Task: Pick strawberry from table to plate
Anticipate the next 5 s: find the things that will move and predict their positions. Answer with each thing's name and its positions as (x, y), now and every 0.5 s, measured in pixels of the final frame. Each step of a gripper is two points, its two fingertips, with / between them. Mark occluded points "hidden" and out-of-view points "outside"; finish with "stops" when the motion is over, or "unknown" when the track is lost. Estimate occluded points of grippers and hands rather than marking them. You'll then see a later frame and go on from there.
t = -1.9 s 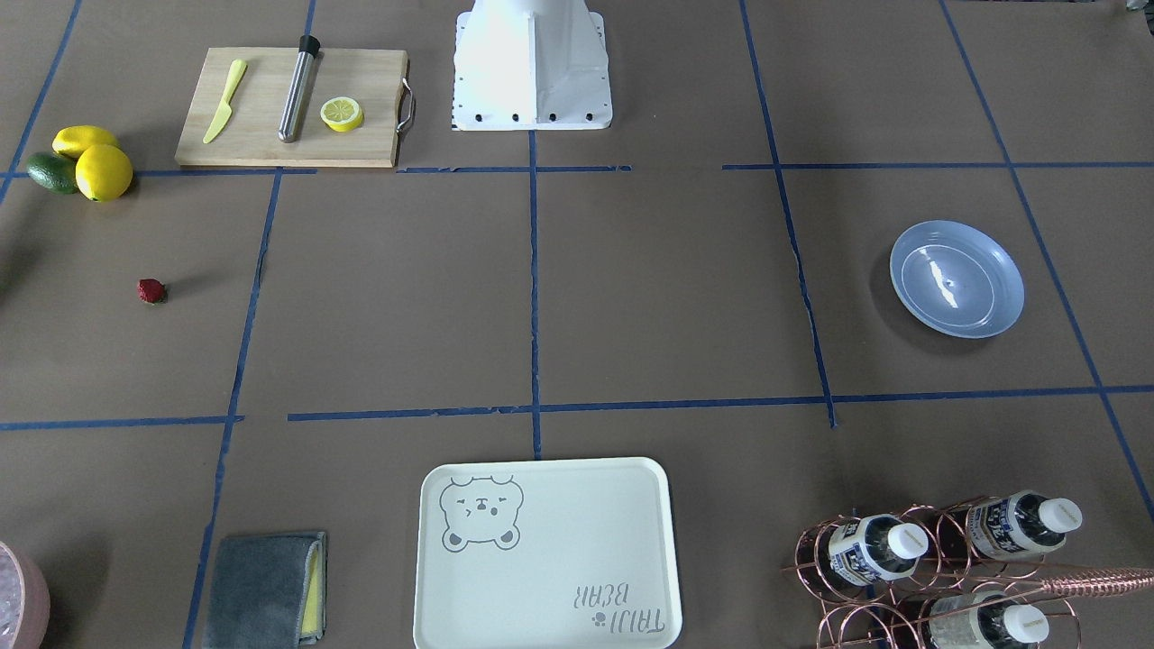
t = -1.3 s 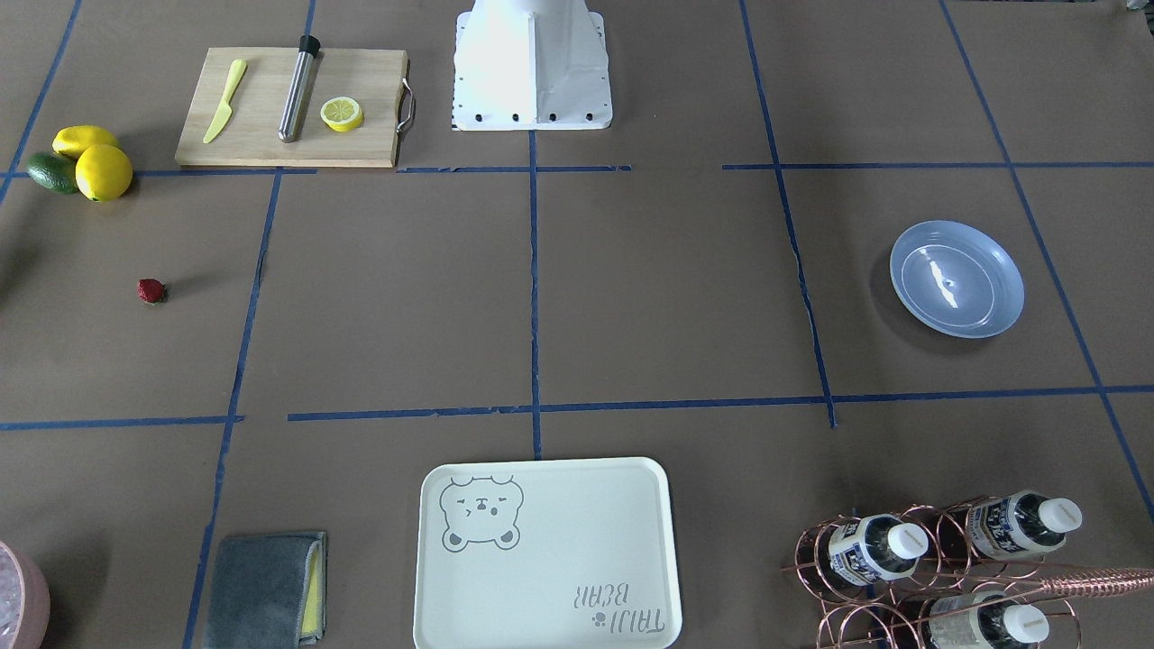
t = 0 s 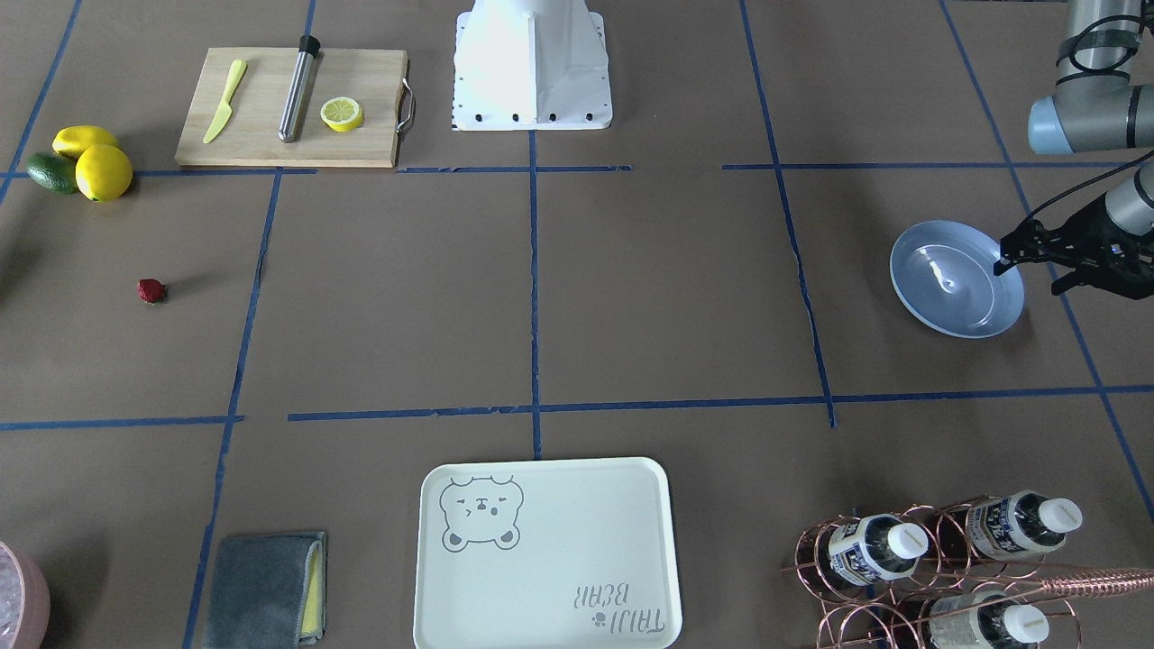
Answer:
blue plate: (956, 279) (931, 279) (905, 278) (794, 266) (633, 246) (516, 235) (519, 244) (521, 253) stops
robot's left gripper: (1051, 290)/(996, 272) (1031, 294)/(995, 282) (988, 289)/(985, 288) (860, 287)/(858, 286) (651, 258)/(648, 257) (582, 248)/(580, 247) (589, 263)/(585, 263) (587, 259)/(568, 254) (592, 244)/(548, 232) stops
robot's right gripper: outside outside outside outside outside outside outside outside (9, 218)/outside (133, 240)/(72, 259) (174, 263)/(111, 278)

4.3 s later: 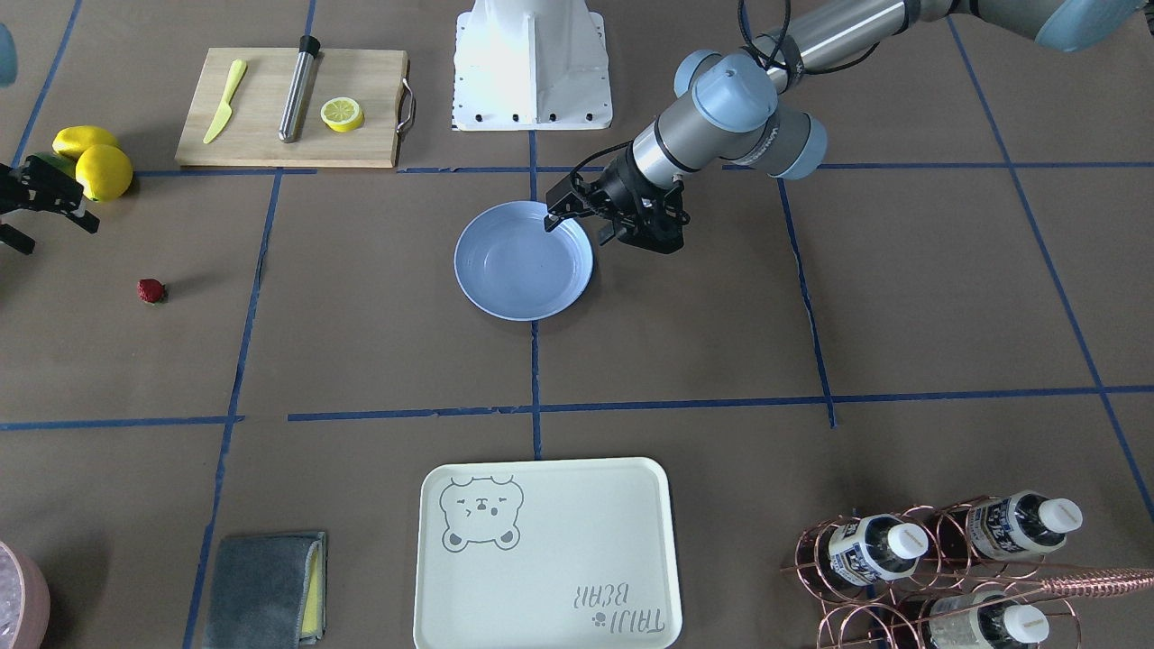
red strawberry: (152, 290) (152, 290) (152, 290) (154, 289) (157, 287) (160, 285) (283, 270) (397, 256) (462, 249) (519, 245) (521, 254)
robot's left gripper: (595, 241)/(546, 228) (595, 241)/(545, 227) (596, 240)/(545, 227) (596, 242)/(545, 228) (596, 243)/(545, 230) (595, 242)/(544, 229) (597, 236)/(546, 221) (654, 251)/(603, 235) (743, 261)/(690, 240) (769, 265)/(715, 244) (771, 266)/(717, 246)
robot's right gripper: (96, 229)/(36, 249) (164, 257)/(101, 273) (171, 269)/(109, 282) (179, 279)/(120, 291) (175, 283)/(129, 293) (172, 284)/(151, 289) (273, 272)/(254, 275) (424, 251)/(406, 252) (520, 228)/(500, 226) (529, 250)/(510, 246) (531, 257)/(512, 252)

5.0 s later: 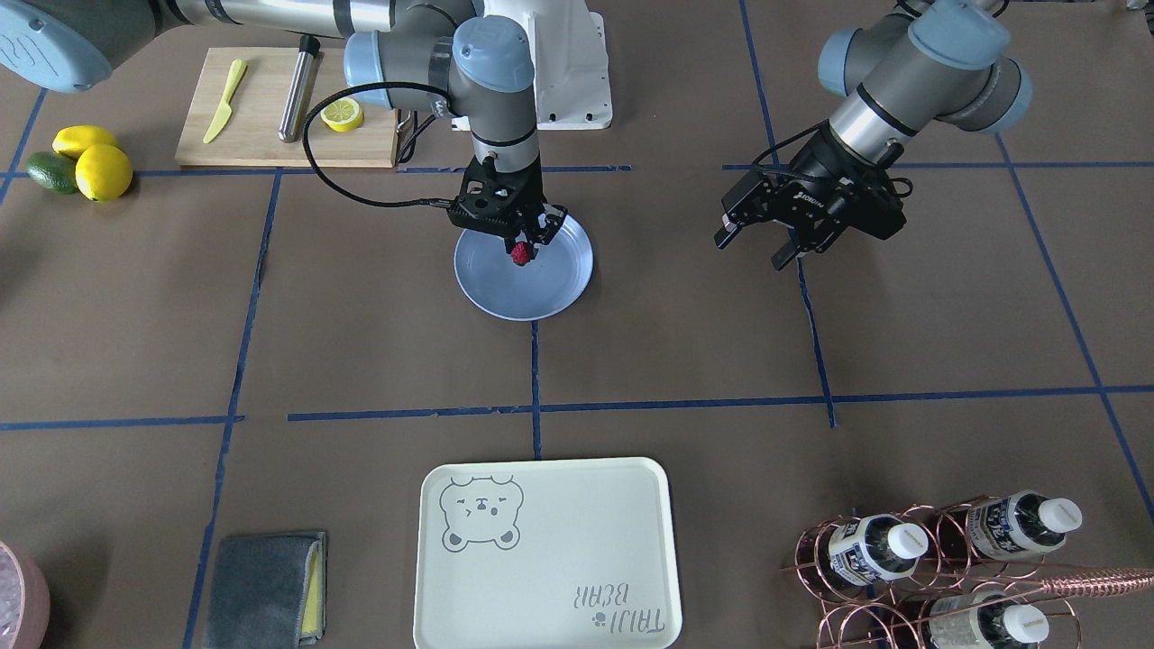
robot's left gripper: (771, 266)/(718, 246) (770, 267)/(717, 248) (768, 268)/(715, 248) (767, 268)/(714, 248) (766, 267)/(713, 248) (766, 268)/(713, 248) (767, 268)/(714, 248) (812, 278)/(758, 259) (971, 299)/(906, 273) (1125, 301)/(1053, 273) outside
robot's right gripper: (531, 257)/(512, 252) (537, 266)/(518, 262) (539, 272)/(520, 269) (536, 269)/(517, 266) (530, 268)/(511, 264) (531, 267)/(510, 263) (542, 256)/(497, 248) (473, 233)/(415, 223) (304, 233)/(237, 228) (113, 236)/(34, 237) outside

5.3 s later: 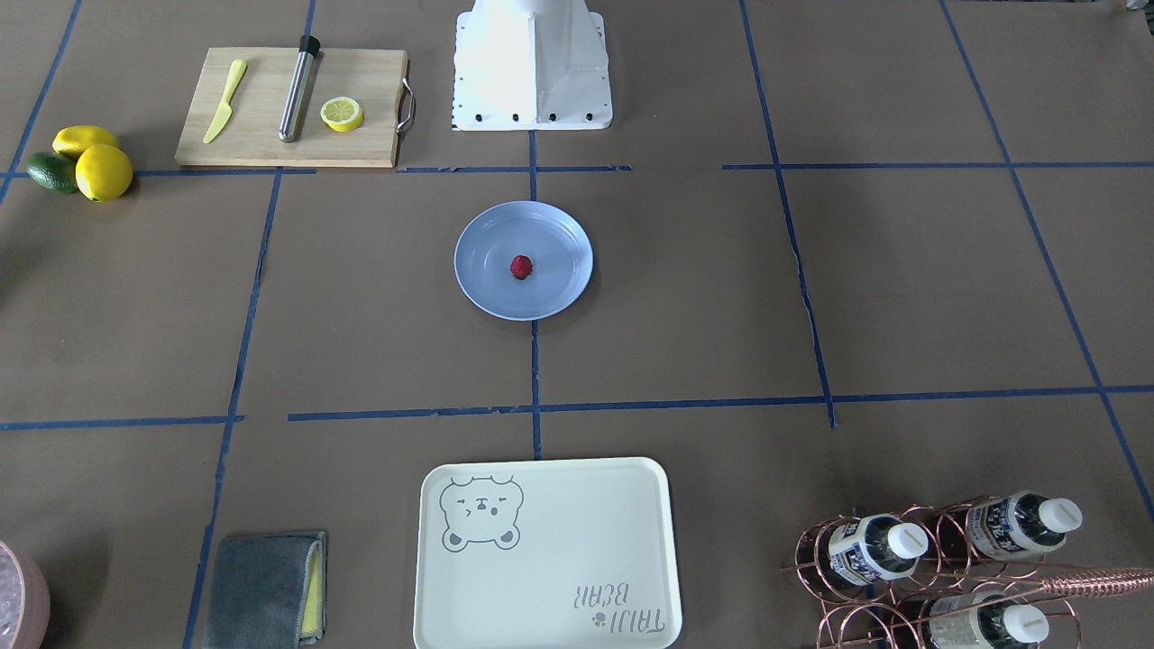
robot's left gripper: outside outside/(1152, 204) outside/(1146, 193) outside/(1147, 195) outside/(1148, 194) outside/(1148, 194) outside/(1149, 196) outside/(1150, 198) outside/(1151, 202) outside/(1152, 202) outside

